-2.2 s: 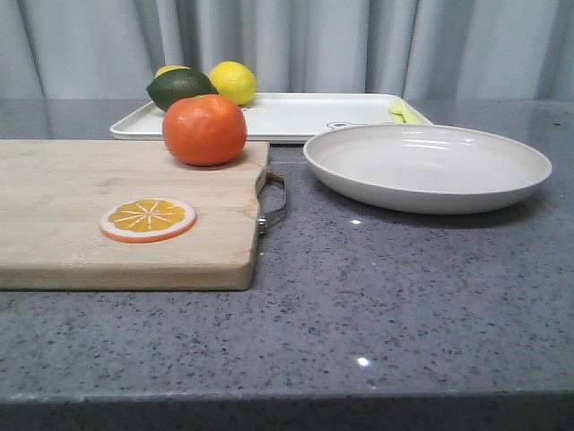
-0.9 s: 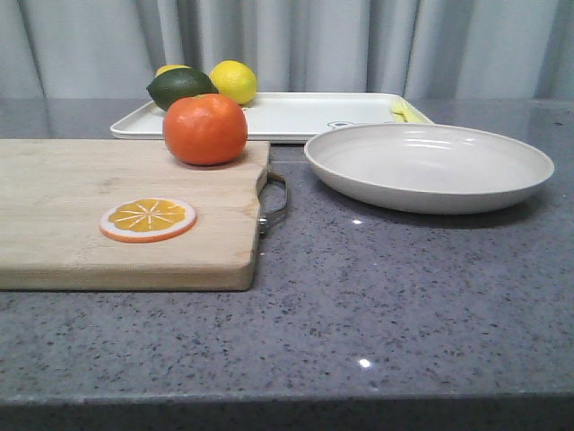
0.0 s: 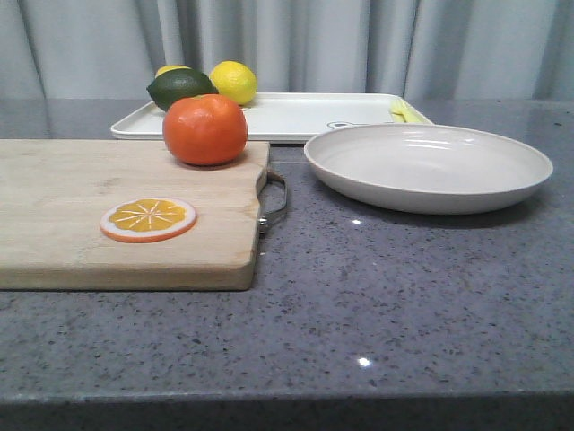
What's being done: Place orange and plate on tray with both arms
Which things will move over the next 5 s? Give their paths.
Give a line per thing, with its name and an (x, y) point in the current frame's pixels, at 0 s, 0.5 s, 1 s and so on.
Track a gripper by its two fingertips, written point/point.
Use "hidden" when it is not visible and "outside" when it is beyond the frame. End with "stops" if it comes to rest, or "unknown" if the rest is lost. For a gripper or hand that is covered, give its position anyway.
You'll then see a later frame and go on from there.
whole orange: (205, 130) (205, 130) (205, 130) (205, 130) (205, 130) (205, 130) (207, 131) (211, 129) (243, 113) (334, 84) (360, 106)
robot's left gripper: outside outside outside outside (203, 72)/(261, 68) (205, 102)/(261, 103) (208, 112)/(257, 115) (212, 118)/(254, 121) (239, 116)/(278, 116) (332, 62)/(378, 60) (418, 117)/(467, 119)

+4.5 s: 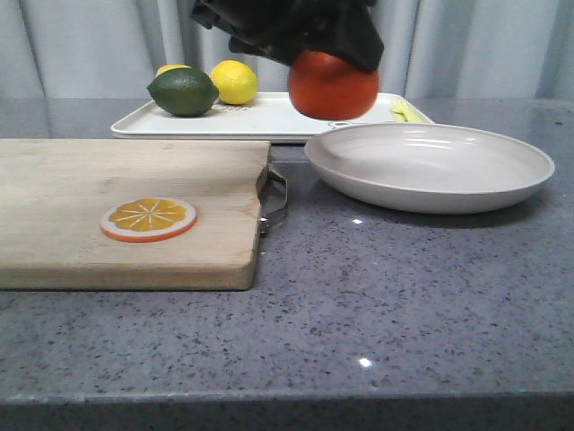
whole orange: (334, 84) (360, 106) (386, 128) (407, 145) stops
robot's left gripper: (332, 62)/(378, 60) (418, 117)/(467, 119) (415, 129)/(467, 133) (409, 87)/(483, 88) outside outside outside outside outside stops
robot's right gripper: outside outside outside outside outside outside outside outside outside (525, 93)/outside (501, 160)/outside

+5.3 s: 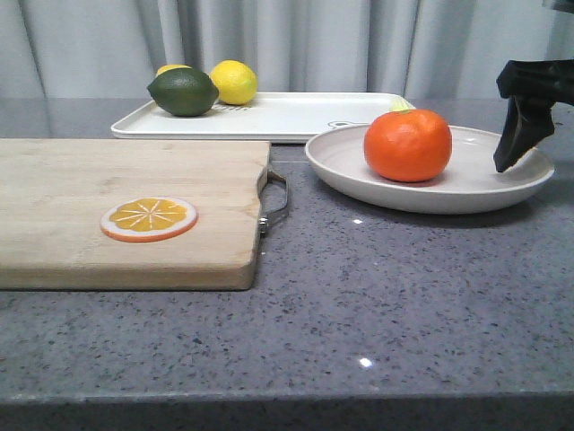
whole orange: (407, 145) (410, 143) (418, 145) (402, 113) (350, 15) (307, 49) (306, 76) (308, 84) (309, 88) (309, 94) (308, 98)
round white plate: (429, 168) (432, 166) (435, 168) (417, 134) (362, 36) (314, 68) (313, 91) (315, 98) (316, 101) (316, 106) (316, 110)
robot's right gripper: (498, 166)/outside (501, 167)/(570, 180) (520, 172)/(532, 175) (509, 133)/(514, 135) (437, 22)/(441, 24) (377, 77)/(379, 78) (373, 103)/(376, 105) (376, 102)/(379, 103) (377, 107)/(379, 109) (376, 108)/(380, 109) (370, 81)/(392, 92)

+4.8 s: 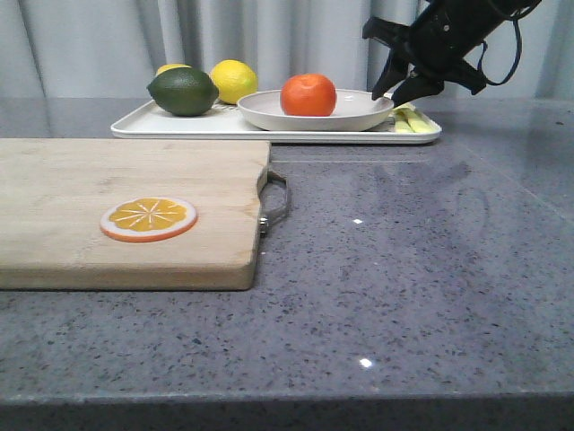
robot's right gripper: (372, 101)/(386, 108) outside outside outside outside outside stops

